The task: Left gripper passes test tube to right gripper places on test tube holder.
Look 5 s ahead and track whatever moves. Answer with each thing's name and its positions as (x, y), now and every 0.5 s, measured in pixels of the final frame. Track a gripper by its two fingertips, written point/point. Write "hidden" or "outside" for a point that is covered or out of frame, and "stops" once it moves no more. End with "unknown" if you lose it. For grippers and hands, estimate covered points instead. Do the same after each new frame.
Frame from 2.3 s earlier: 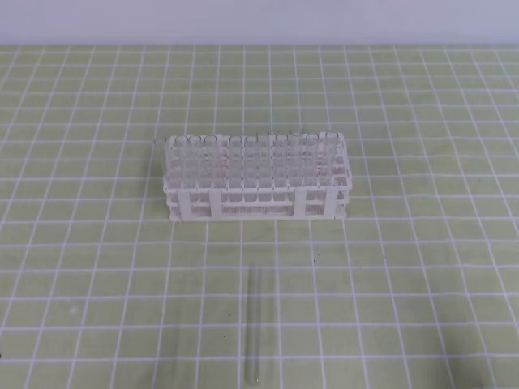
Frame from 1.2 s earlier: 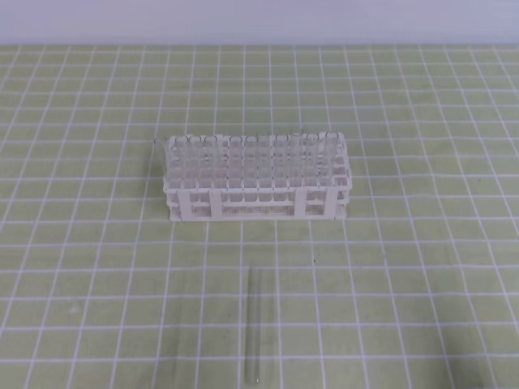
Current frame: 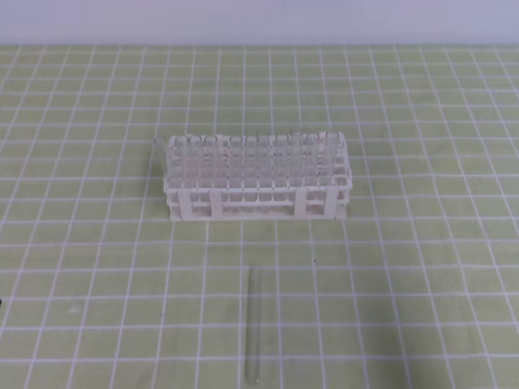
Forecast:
clear glass test tube: (253, 324) (253, 324) (253, 324) (253, 324) (253, 324) (253, 324) (253, 324) (253, 324) (252, 325) (255, 310) (245, 239)
left gripper: outside outside outside (238, 330)/(252, 332) (244, 330)/(260, 334) (235, 330)/(278, 337) (230, 349)/(277, 358) (233, 345)/(274, 354) (237, 345)/(262, 351) (241, 330)/(254, 335) (222, 267)/(238, 279)

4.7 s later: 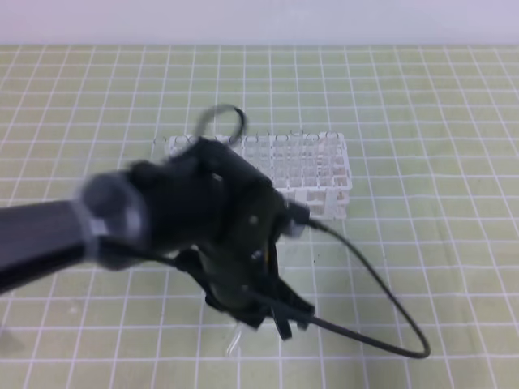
clear glass test tube: (258, 298) (236, 199) (189, 252) (165, 263) (147, 223) (170, 214) (194, 205) (202, 203) (212, 209) (221, 220) (224, 219)
left gripper: (242, 319)/(255, 324) (208, 233)/(226, 250) (175, 276)/(194, 290) (161, 281)/(180, 293) (147, 242)/(166, 254) (172, 233)/(191, 245) (196, 224)/(215, 237) (204, 220)/(223, 234) (211, 227)/(229, 240) (217, 236)/(234, 249) (218, 236)/(235, 249)
right gripper: outside outside (483, 178)/(487, 161) (393, 163)/(398, 147) (291, 158)/(302, 141) (258, 175)/(289, 140) (226, 192)/(277, 140) (182, 175)/(238, 127) (175, 177)/(232, 133) (170, 171)/(224, 129) (171, 171)/(214, 138)

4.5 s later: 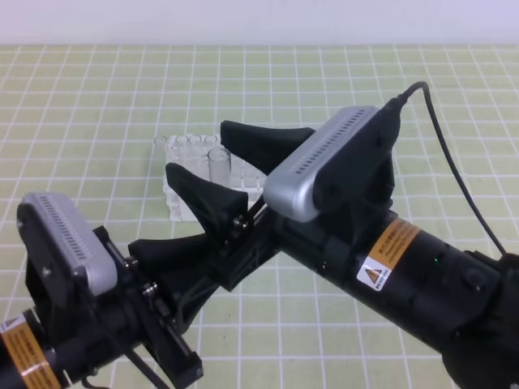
clear glass test tube: (221, 220) (224, 219) (226, 218) (229, 216) (231, 214) (231, 214) (228, 212) (222, 205) (224, 203) (228, 202) (264, 195)
left gripper: (217, 236)/(234, 249) (218, 236)/(235, 249) (219, 236)/(237, 249) (221, 236)/(238, 249) (221, 236)/(238, 249) (221, 235)/(238, 248) (220, 232)/(237, 245) (217, 228)/(234, 241) (214, 225)/(239, 249) (212, 222)/(246, 259) (183, 244)/(196, 259)
right gripper: (170, 171)/(224, 129) (171, 171)/(214, 138) (173, 170)/(203, 147) (174, 170)/(193, 156) (178, 162)/(206, 141) (182, 151)/(222, 122) (187, 146)/(226, 121) (189, 143)/(223, 122) (192, 142)/(220, 125) (196, 141)/(217, 128) (226, 135)/(247, 121)

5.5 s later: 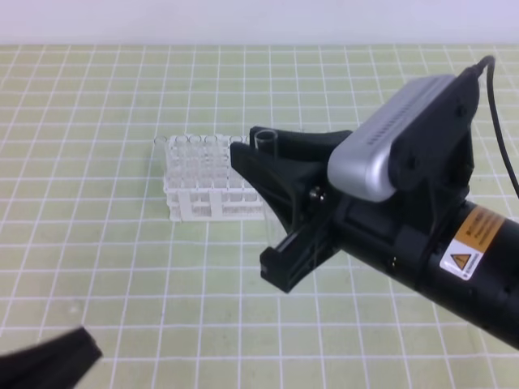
clear glass test tube: (273, 207) (275, 217) (348, 173) (429, 119) (437, 108) (418, 112) (379, 123) (364, 127) (349, 130) stops
left gripper: (83, 331)/(99, 352) (90, 351)/(103, 365) stops
right gripper: (233, 149)/(253, 133) (233, 160)/(252, 143) (317, 112)/(337, 98) (418, 51)/(441, 42) (429, 38)/(453, 31) (409, 41)/(431, 36) (371, 61)/(389, 54) (356, 68)/(373, 62) (341, 75)/(358, 69) (335, 79)/(350, 73) (334, 76)/(350, 70)

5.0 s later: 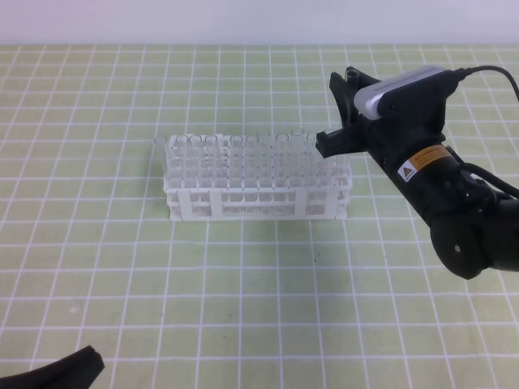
clear glass test tube: (345, 130) (342, 140) (339, 147) (334, 151) (334, 153) (332, 154) (332, 154) (332, 154) (332, 154) (330, 153) (329, 152)
right gripper: (334, 76)/(350, 70) (332, 89)/(348, 84) (329, 98)/(345, 92) (322, 102)/(344, 92) (326, 100)/(359, 87) (351, 99)/(381, 89) (352, 84)/(378, 75) (343, 77)/(377, 67) (322, 82)/(359, 68) (300, 87)/(336, 73) (298, 87)/(327, 77)

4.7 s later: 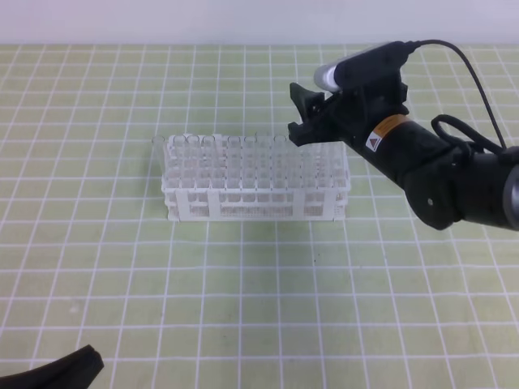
clear glass test tube: (329, 153) (328, 152) (327, 151) (330, 142) (335, 129) (344, 113) (354, 96) (381, 109) (390, 121) (389, 123) (373, 120)
right gripper: (294, 87)/(329, 75) (300, 87)/(326, 78) (307, 87)/(322, 81) (311, 82)/(324, 76) (314, 72)/(328, 67) (321, 52)/(336, 46) (330, 28)/(345, 22) (375, 41)/(393, 35) (387, 51)/(405, 44) (388, 52)/(406, 46) (374, 51)/(391, 46)

